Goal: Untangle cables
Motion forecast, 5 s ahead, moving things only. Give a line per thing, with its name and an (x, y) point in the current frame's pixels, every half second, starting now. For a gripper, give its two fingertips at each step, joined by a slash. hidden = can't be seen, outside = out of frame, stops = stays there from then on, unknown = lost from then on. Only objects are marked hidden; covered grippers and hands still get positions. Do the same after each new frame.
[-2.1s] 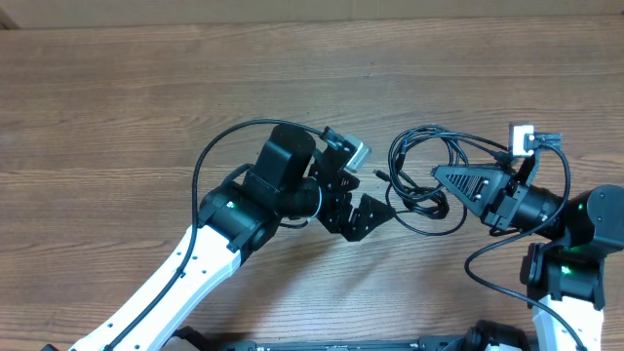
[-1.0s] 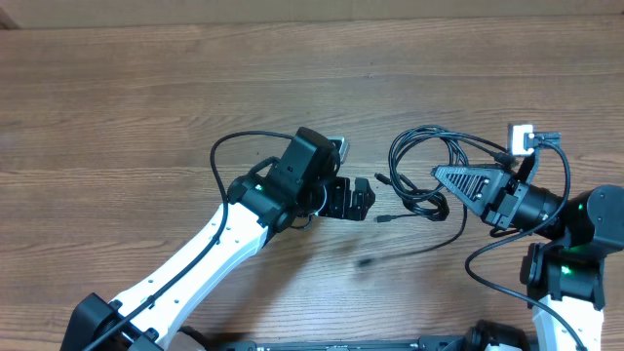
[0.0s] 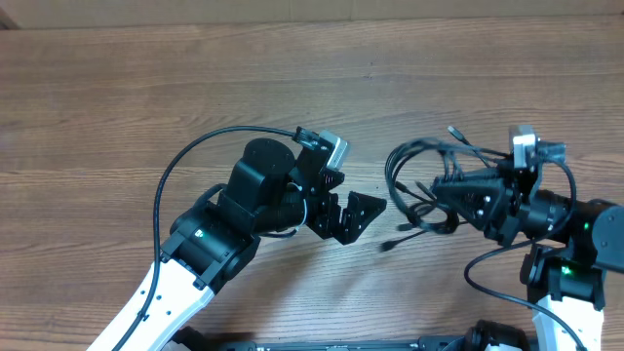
tangled black cables: (427, 186) (424, 189) (421, 192) (417, 195) (401, 182) (385, 170) (360, 172) (334, 174) (334, 187) (328, 178) (312, 98)
robot's left gripper: (345, 179)/(384, 205) (345, 180)/(384, 206) (375, 185)/(380, 189) (379, 189)/(379, 189) (378, 174)/(378, 175) (350, 148)/(350, 148) (329, 125)/(329, 125) (328, 135)/(328, 134) (341, 159)/(341, 159) (323, 143)/(323, 143) (316, 82)/(316, 82)
robot's right gripper: (435, 187)/(435, 183) (433, 193)/(433, 189) (433, 192)/(433, 190) (433, 193)/(433, 189) (434, 190)/(432, 170) (434, 191)/(432, 169) (435, 193)/(431, 167) (412, 214)/(407, 177) (395, 222)/(390, 186) (393, 177)/(392, 159) (404, 140)/(392, 162)

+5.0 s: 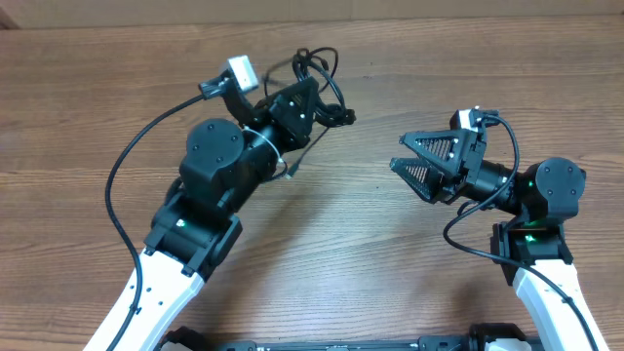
tangled black cables: (312, 98) (365, 102) (370, 112) (376, 121) (376, 122) (376, 120) (372, 116) (353, 123) (312, 132) (327, 126) (333, 122)
robot's left gripper: (316, 82)/(316, 82) (366, 93)/(366, 93) (374, 92)/(374, 92) (386, 103)/(386, 103) (387, 106)/(387, 106) (388, 107)/(388, 107) (357, 88)/(358, 88) (321, 85)/(321, 85) (300, 83)/(301, 82) (314, 83)/(314, 83) (319, 79)/(319, 79)
robot's right gripper: (404, 140)/(392, 162) (388, 148)/(379, 172) (391, 141)/(383, 159) (394, 135)/(387, 147) (391, 141)/(389, 144) (390, 142)/(390, 142) (391, 141)/(391, 141) (382, 164)/(382, 164) (384, 225)/(376, 191) (381, 181)/(381, 156) (384, 144)/(378, 152)

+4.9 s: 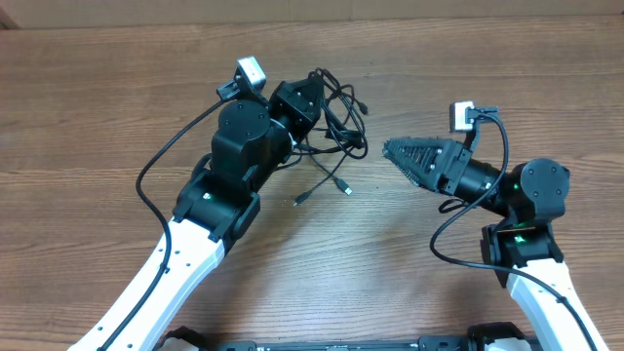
tangled black cables: (332, 125) (336, 113) (345, 111) (355, 112) (365, 113) (364, 109) (366, 107) (364, 111) (358, 118) (354, 129) (355, 140)
robot's left gripper: (319, 80)/(319, 80) (321, 68)/(321, 68) (333, 69)/(333, 69) (355, 81)/(355, 81) (353, 80)/(353, 80) (352, 78)/(352, 78) (352, 78)/(352, 78) (355, 78)/(355, 78) (344, 79)/(344, 79) (326, 83)/(326, 82) (319, 99)/(319, 99)
robot's right gripper: (388, 145)/(384, 148) (361, 148)/(354, 164) (358, 142)/(353, 156) (362, 136)/(358, 148) (362, 135)/(359, 147) (365, 131)/(362, 142) (366, 132)/(364, 138) (366, 133)/(366, 133) (359, 143)/(359, 143) (354, 151)/(354, 151) (353, 153)/(353, 153)

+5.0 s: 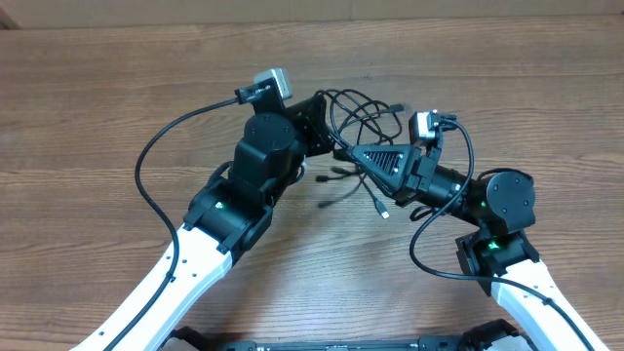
tangled black cables: (355, 140) (349, 155) (345, 159) (329, 155) (313, 150) (297, 145) (301, 142) (317, 136) (325, 125) (332, 123) (334, 128)
robot's left gripper: (319, 99)/(319, 99) (306, 129)/(306, 129) (305, 133)/(305, 133) (289, 129)/(289, 129) (236, 135)/(236, 135) (250, 116)/(250, 116) (259, 102)/(260, 102) (283, 85)/(283, 85) (297, 71)/(297, 71) (303, 64)/(303, 64) (316, 77)/(316, 77)
robot's right gripper: (353, 153)/(353, 153) (355, 156)/(355, 156) (355, 157)/(355, 157) (356, 160)/(355, 161) (358, 164)/(357, 164) (356, 156)/(349, 166) (356, 146)/(354, 179) (362, 142)/(361, 177) (360, 143)/(360, 178) (349, 148)/(350, 180) (341, 141)/(350, 163)

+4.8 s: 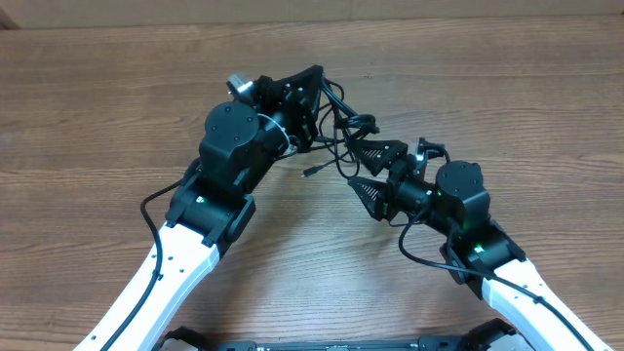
tangled black cables: (337, 128) (331, 129) (328, 140) (326, 154) (331, 156) (336, 159) (339, 158) (337, 155) (315, 168) (302, 190) (297, 201)
robot's left gripper: (319, 70)/(319, 70) (305, 84)/(305, 83) (302, 91)/(302, 91) (303, 106)/(303, 106) (319, 105)/(319, 105) (333, 106)/(333, 105) (334, 106)/(334, 106) (315, 98)/(315, 98) (274, 104)/(274, 104) (227, 137)/(227, 136) (205, 171)/(205, 171)
robot's right gripper: (348, 148)/(351, 179) (325, 172)/(344, 155) (324, 215)/(344, 176) (326, 209)/(348, 164) (325, 211)/(346, 164) (312, 219)/(334, 173) (319, 208)/(332, 180) (328, 212)/(328, 211) (323, 223)/(323, 223) (322, 227)/(322, 227) (326, 216)/(326, 216)

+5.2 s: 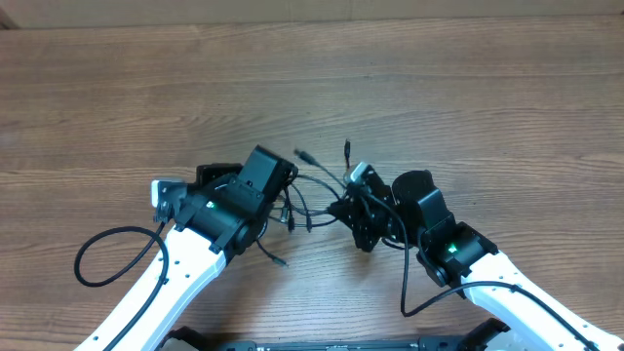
tangled black cables: (298, 201) (312, 208) (303, 215) (307, 215) (308, 214) (310, 214) (321, 205) (330, 195) (331, 200) (331, 210) (331, 216)
robot's left gripper: (205, 182)/(205, 182) (226, 204)/(226, 203) (231, 203)/(231, 203) (254, 189)/(254, 188) (260, 190)/(260, 190) (258, 194)/(258, 193) (248, 207)/(248, 207) (244, 214)/(244, 213) (243, 222)/(243, 222) stops
robot's right gripper: (333, 207)/(333, 207) (347, 192)/(347, 192) (332, 194)/(366, 186) (323, 226)/(349, 194) (324, 224)/(330, 213) (326, 214)/(326, 214) (382, 169)/(382, 169) (397, 164)/(397, 164) (405, 173)/(405, 173) (408, 211)/(408, 211) (413, 228)/(414, 229)

